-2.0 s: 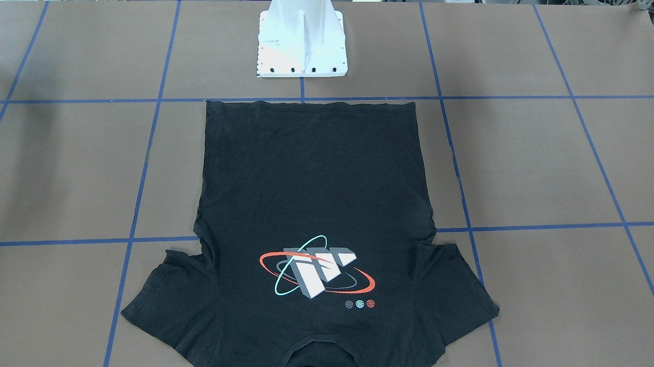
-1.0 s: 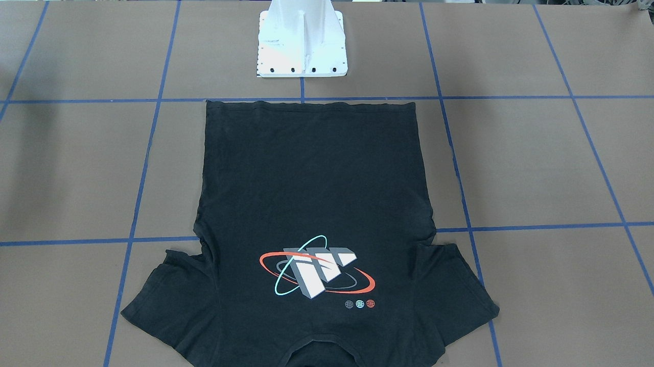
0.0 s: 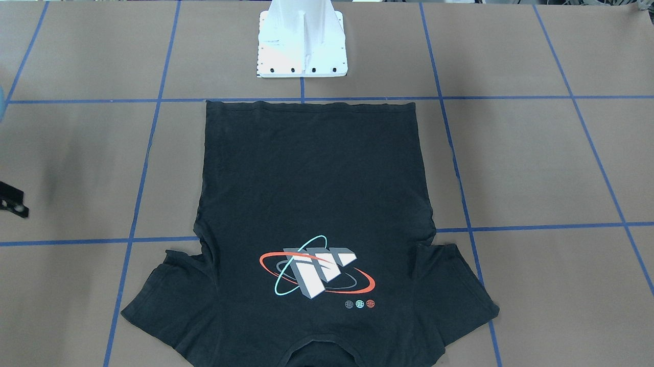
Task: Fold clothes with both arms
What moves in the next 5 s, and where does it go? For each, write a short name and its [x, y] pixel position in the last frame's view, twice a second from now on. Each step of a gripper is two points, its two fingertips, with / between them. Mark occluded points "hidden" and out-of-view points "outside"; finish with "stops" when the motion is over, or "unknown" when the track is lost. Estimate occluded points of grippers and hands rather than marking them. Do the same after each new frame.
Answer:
robot's right gripper: [26, 214]/outside [104, 277]/[65, 281] [136, 299]/[98, 295] [134, 311]/[101, 307] [137, 313]/[107, 310] [132, 313]/[115, 311] [127, 315]/[127, 315] [166, 305]/[166, 305] [237, 297]/[237, 297] [257, 302]/[257, 302] [272, 302]/[263, 301]

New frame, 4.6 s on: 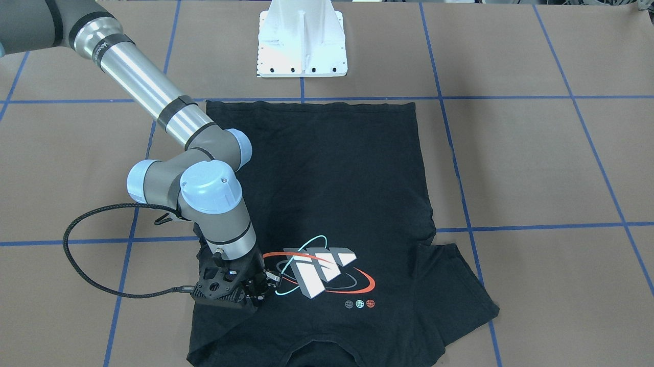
robot's left gripper: outside outside [633, 172]/[594, 155] [571, 224]/[535, 207] [540, 280]/[504, 265] [519, 296]/[486, 284] [507, 299]/[489, 293] [507, 308]/[488, 303] [505, 312]/[487, 307] [499, 311]/[484, 307] [488, 310]/[487, 310]
robot's right gripper: [259, 303]/[259, 303] [277, 300]/[264, 299] [286, 258]/[247, 256] [253, 199]/[216, 202] [235, 179]/[199, 183] [235, 178]/[199, 183] [235, 179]/[199, 183] stops

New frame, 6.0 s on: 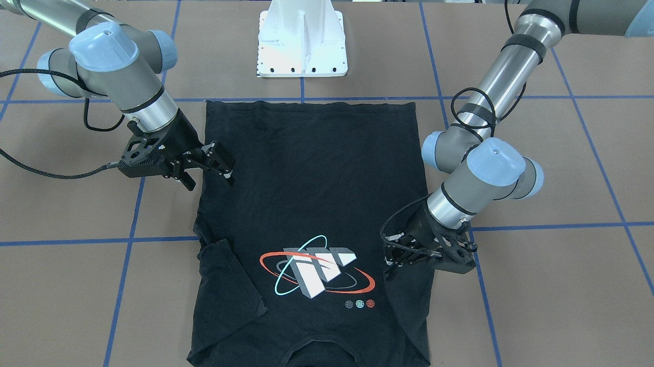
robot's left gripper: [385, 269]/[385, 269] [389, 284]/[382, 284] [399, 270]/[372, 264] [418, 221]/[388, 209] [425, 195]/[399, 185] stops
robot's right gripper: [231, 186]/[196, 189] [231, 187]/[195, 190] [231, 181]/[196, 183] [224, 135]/[195, 131] [227, 106]/[202, 100] [220, 104]/[196, 97] [220, 105]/[199, 97] [222, 104]/[201, 97] [221, 106]/[202, 99] [219, 106]/[204, 101] [212, 104]/[211, 104]

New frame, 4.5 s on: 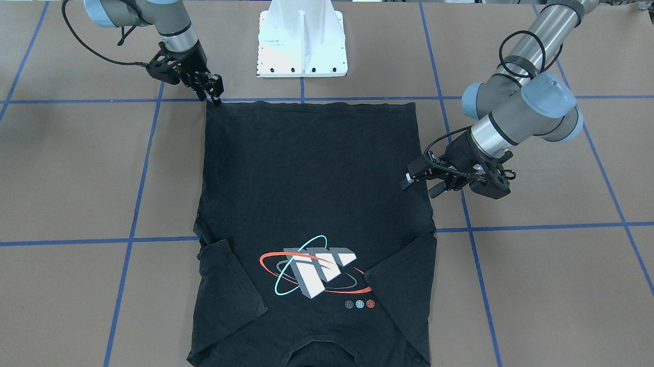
black printed T-shirt: [314, 243] [314, 243] [312, 241] [309, 239] [306, 237] [305, 236] stops
robot's left gripper: [428, 195]/[402, 188] [428, 196]/[402, 188] [428, 193]/[402, 186] [426, 146]/[404, 143] [434, 121]/[411, 122] [415, 107]/[392, 111] [410, 101]/[388, 107] [410, 101]/[391, 106] [407, 99]/[393, 104] [405, 99]/[394, 103] [398, 95]/[398, 95]
robot's right gripper: [219, 106]/[203, 100] [212, 104]/[211, 104] [210, 101]/[210, 101] [207, 95]/[207, 95] [201, 91]/[200, 91] [200, 88]/[199, 88] stops

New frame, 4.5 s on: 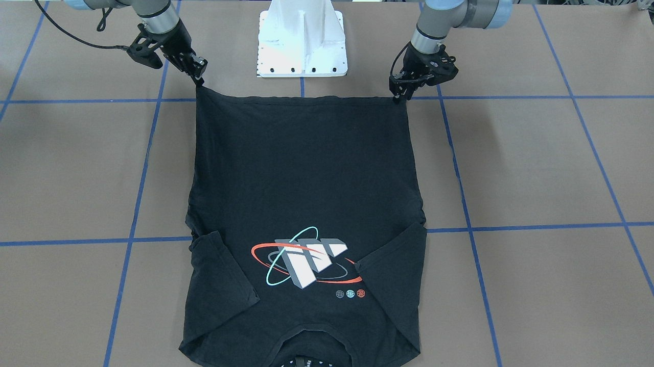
black printed T-shirt: [305, 236] [305, 231] [306, 227] [304, 220] [303, 212] [302, 221] [302, 236] [302, 252] [303, 256] stops
robot's left gripper: [406, 99]/[394, 103] [398, 95]/[398, 95] [398, 78]/[397, 78] [391, 63]/[391, 63] [383, 64]/[382, 64] [391, 94]/[391, 94] [427, 159]/[426, 160] [461, 214]/[461, 214] [452, 262]/[452, 262] [450, 289]/[450, 290] [456, 297]/[450, 298]
robot's right gripper: [201, 86]/[201, 86] [202, 86]/[202, 86] [204, 78]/[204, 78] [202, 60]/[202, 59] [204, 65]/[204, 64] [203, 109]/[202, 109] [168, 164]/[168, 164] [136, 218]/[135, 217] [149, 261]/[149, 261] [155, 272]/[155, 271] [163, 283]/[154, 278]

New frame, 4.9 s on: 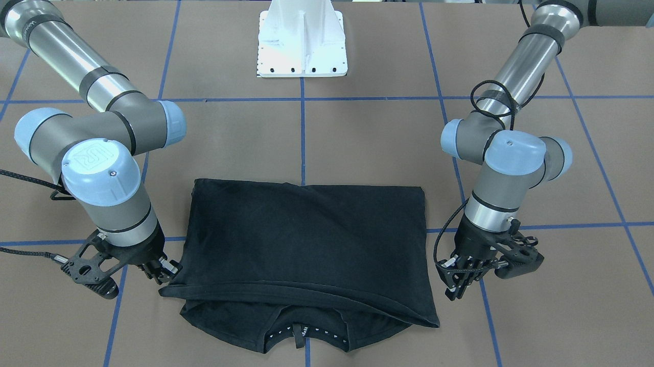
black printed T-shirt: [306, 260] [305, 260] [305, 260] [305, 260] [305, 260] [305, 260] [304, 259] [295, 252] [277, 220] [262, 175] [258, 166]
robot's left gripper: [454, 296]/[451, 297] [456, 296]/[447, 298] [466, 295]/[450, 298] [471, 296]/[456, 299] [471, 292]/[456, 295] [471, 291]/[455, 294] [472, 290]/[457, 293] [472, 290]/[457, 293] [468, 285]/[453, 288] [459, 272]/[443, 274] [436, 243]/[422, 244]
robot's right gripper: [160, 279]/[157, 277] [181, 281]/[155, 266] [205, 217]/[176, 202] [215, 201]/[187, 189] [216, 197]/[190, 186] [212, 195]/[191, 186] [203, 191]/[202, 191] [195, 180]/[194, 180] [189, 132]/[188, 132] [220, 64]/[219, 64] [236, 41]/[220, 39]

